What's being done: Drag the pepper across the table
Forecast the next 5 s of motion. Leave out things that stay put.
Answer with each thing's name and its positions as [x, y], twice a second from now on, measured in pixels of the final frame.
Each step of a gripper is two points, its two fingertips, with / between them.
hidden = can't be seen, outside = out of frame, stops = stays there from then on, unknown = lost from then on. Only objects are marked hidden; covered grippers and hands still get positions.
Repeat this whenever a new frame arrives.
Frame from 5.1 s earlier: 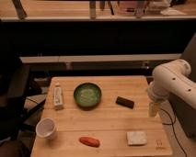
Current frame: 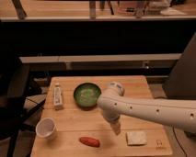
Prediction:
robot's right gripper: [116, 131]/[102, 113] [113, 133]/[98, 116] [112, 134]/[97, 116] [110, 134]/[96, 117] [108, 136]/[94, 118] [106, 137]/[93, 119] [105, 138]/[92, 120] [105, 139]/[91, 121] [104, 139]/[90, 122] [104, 141]/[90, 123] [104, 141]/[90, 123]

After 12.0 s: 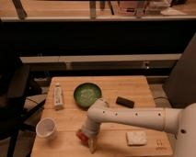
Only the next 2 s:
red pepper: [84, 138] [80, 143] [82, 143] [87, 141] [91, 137]
robot's right gripper: [90, 149]/[76, 133] [87, 143]/[81, 137] [89, 138]/[88, 137] [93, 136]/[92, 135] [97, 132]/[96, 131]

